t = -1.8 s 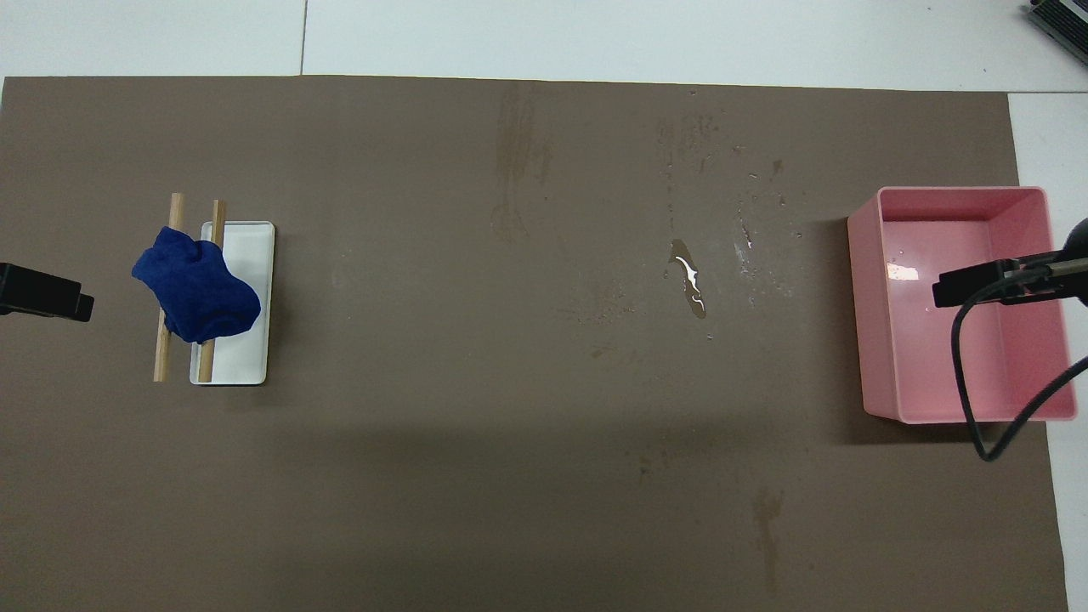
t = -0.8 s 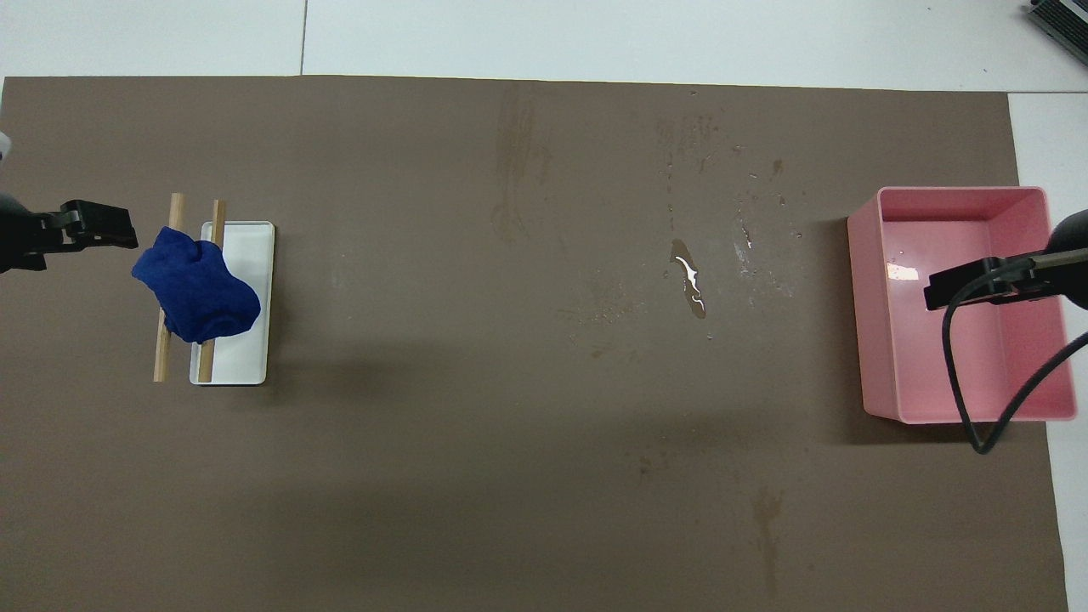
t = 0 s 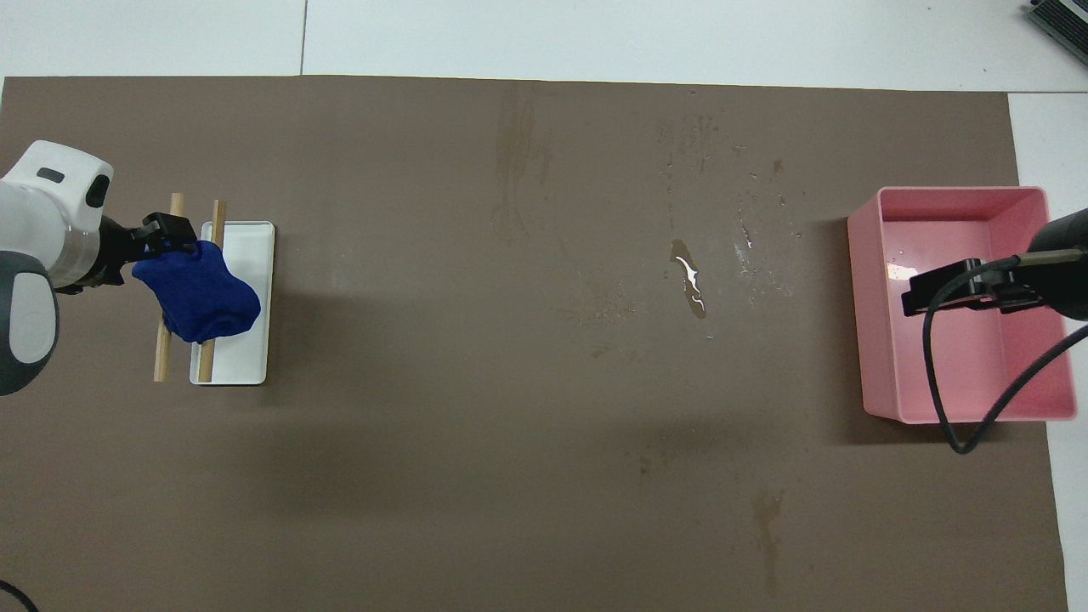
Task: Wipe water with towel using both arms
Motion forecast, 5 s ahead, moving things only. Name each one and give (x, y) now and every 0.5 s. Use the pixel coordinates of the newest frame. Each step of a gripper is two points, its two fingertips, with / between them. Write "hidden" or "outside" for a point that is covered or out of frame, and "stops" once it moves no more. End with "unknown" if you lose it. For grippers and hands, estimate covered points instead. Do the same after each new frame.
blue towel: (197, 286) (215, 281) (263, 270) (423, 241) (519, 242) (561, 257) (571, 261) (572, 268) (595, 300) (649, 319) (699, 308)
robot's left gripper: (186, 250)/(132, 276) (161, 251)/(144, 260) (231, 238)/(223, 252) (388, 211)/(388, 228) (503, 218)/(505, 237) (566, 244)/(567, 263) (570, 241)/(572, 261) (566, 222)/(571, 267) (462, 144)/(456, 245) (280, 171)/(219, 228) (157, 250)/(63, 251)
robot's right gripper: (984, 311)/(896, 306) (952, 330)/(868, 309) (859, 310)/(795, 254) (686, 270)/(676, 172) (585, 283)/(590, 191) (557, 291)/(561, 202) (552, 272)/(554, 225) (552, 257)/(552, 249) (553, 303)/(553, 303) (638, 343)/(638, 343) (691, 328)/(691, 328)

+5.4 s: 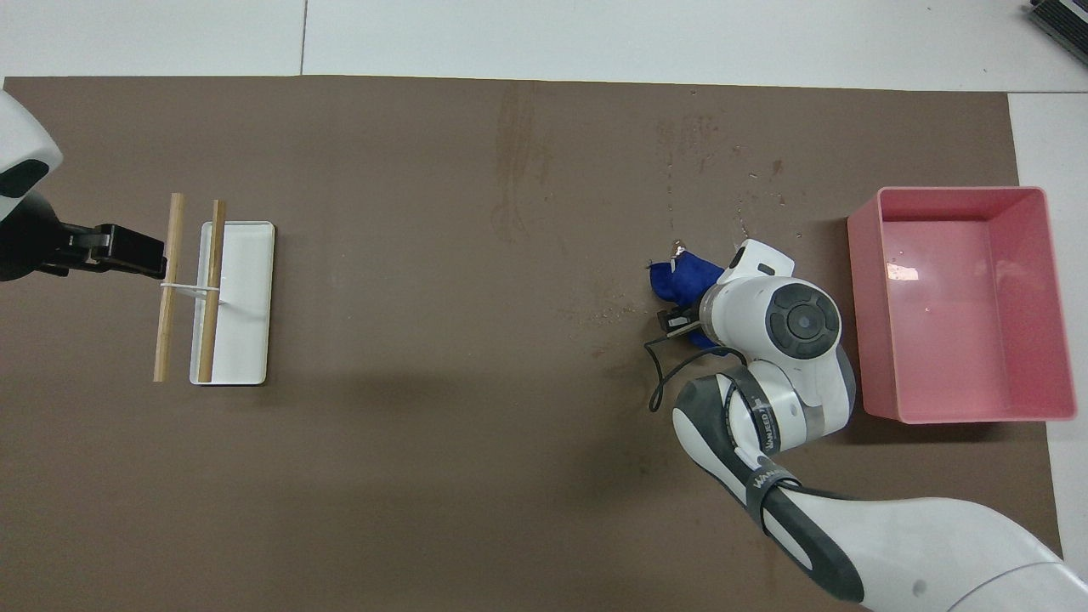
blue towel: (694, 296) (687, 243) (681, 211) (672, 210) (660, 247) (660, 298) (764, 343) (949, 340) (970, 334) (945, 332) (938, 338)
robot's left gripper: (155, 263)/(62, 261) (147, 271)/(51, 268) (126, 274)/(24, 271) stops
robot's right gripper: (690, 306)/(690, 306) (681, 251)/(681, 251) (677, 211)/(677, 211) (660, 222)/(660, 222) (642, 275)/(642, 275) (657, 355)/(657, 355) (747, 373)/(747, 373) (935, 361)/(935, 361) (1019, 329)/(1012, 332) (1037, 317)/(981, 337) (1060, 270)/(983, 301)

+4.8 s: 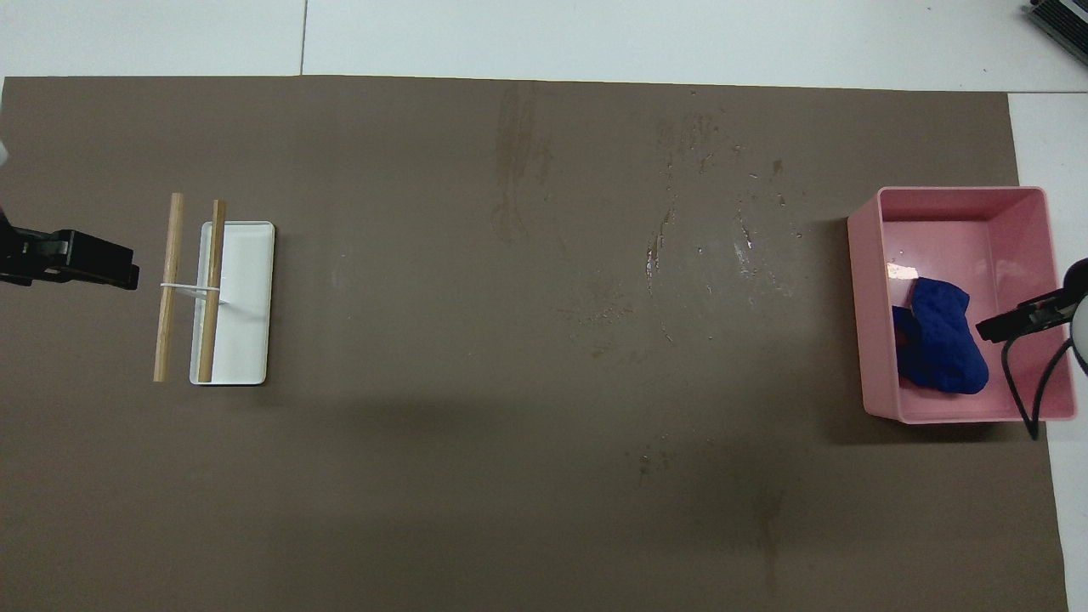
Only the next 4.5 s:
robot's right gripper: (1063, 288)/(992, 317) (1030, 291)/(941, 318) (1001, 300)/(910, 322) (983, 285)/(894, 307) (983, 267)/(896, 285) (1002, 267)/(914, 284) (1003, 267)/(915, 283) (1002, 268)/(915, 283) (1008, 268)/(920, 282) (1040, 269)/(950, 279)

